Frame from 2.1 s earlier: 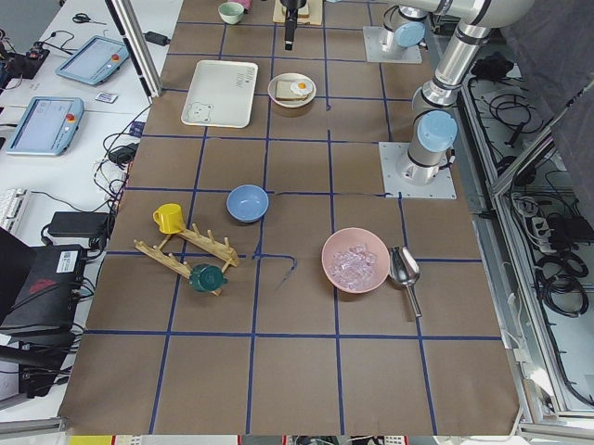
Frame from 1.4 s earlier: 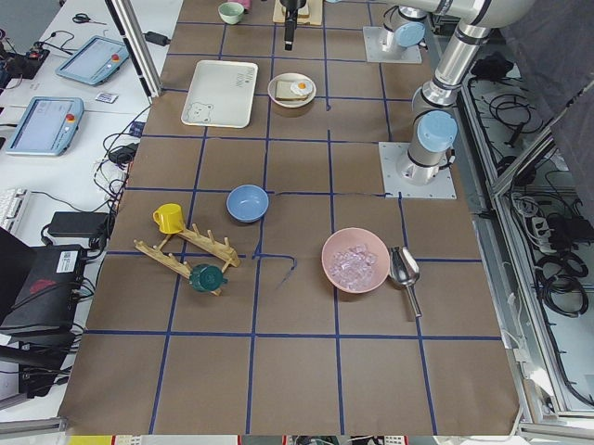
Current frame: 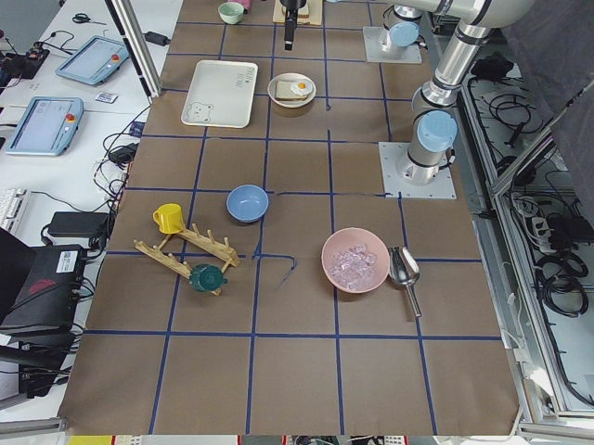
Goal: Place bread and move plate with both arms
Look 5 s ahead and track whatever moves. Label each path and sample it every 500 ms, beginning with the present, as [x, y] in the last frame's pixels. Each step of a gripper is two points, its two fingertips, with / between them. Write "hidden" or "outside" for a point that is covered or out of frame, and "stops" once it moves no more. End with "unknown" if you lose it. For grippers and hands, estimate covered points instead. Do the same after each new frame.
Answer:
robot's right gripper: outside outside outside outside outside [293, 3]/outside [294, 7]/[292, 2] [295, 7]/[293, 3] [296, 6]/[296, 4] [297, 3]/[297, 2] outside

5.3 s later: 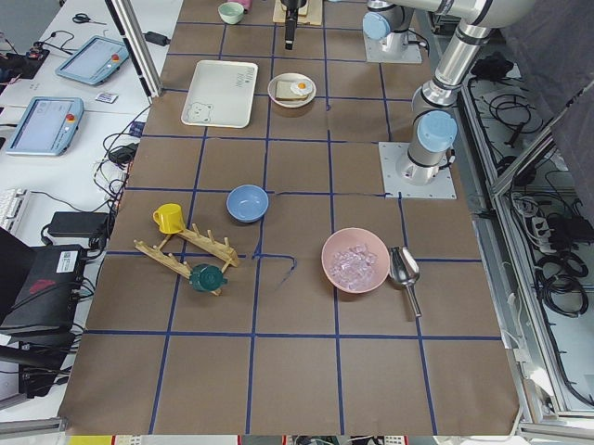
top bread slice: [296, 6] [294, 2] [291, 21] [288, 43] [292, 66] [296, 83] [294, 81] [293, 82] [292, 86] stops
robot's left gripper: [289, 52]/[290, 33] [289, 52]/[290, 34] [289, 52]/[290, 34] [289, 52]/[290, 33] [289, 52]/[290, 34] [289, 52]/[290, 33] [289, 52]/[290, 33] [289, 52]/[290, 33] [289, 52]/[290, 33] [289, 53]/[290, 35] [289, 73]/[289, 55]
robot's right gripper: outside outside [287, 4]/[287, 4] [286, 34]/[286, 34] [295, 66]/[294, 65] [299, 76]/[298, 76] [295, 74]/[295, 74] [294, 73]/[293, 72] [294, 71]/[290, 69] [278, 43]/[273, 35] outside

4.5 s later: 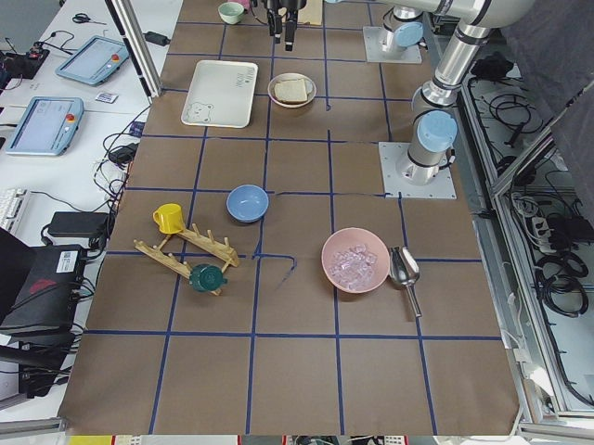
top bread slice: [291, 90] [291, 90] [291, 90] [291, 90] [291, 90] [290, 90] [286, 89] [269, 86] [251, 83] [239, 83] [231, 86]
round cream plate: [291, 90] [291, 90] [291, 90] [291, 90] [291, 90] [291, 90] [287, 90] [270, 87] [252, 83] [240, 83] [233, 85]
robot's left gripper: [289, 53]/[290, 34] [289, 71]/[289, 53] [292, 102]/[289, 84] [298, 116]/[295, 100] [297, 118]/[294, 103] [296, 114]/[295, 111] [292, 110]/[292, 109] [287, 99]/[287, 98] [262, 94]/[261, 93] [236, 99]/[236, 98] [233, 103]/[232, 102]
robot's right gripper: [278, 46]/[274, 39] outside outside outside stops

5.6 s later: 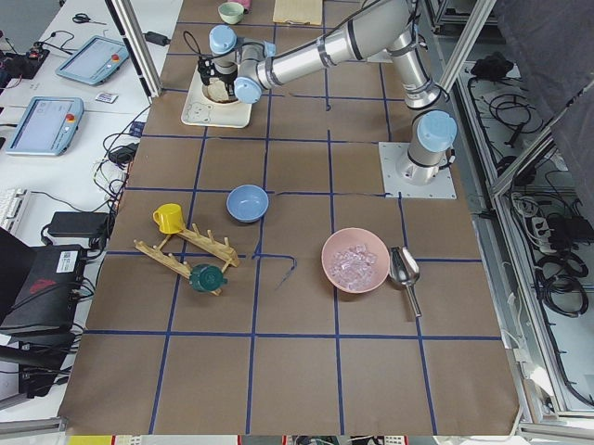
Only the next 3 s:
robot's left gripper: [234, 93]/[230, 78] [261, 63]/[256, 41] [289, 53]/[288, 34] [280, 57]/[283, 39] stops

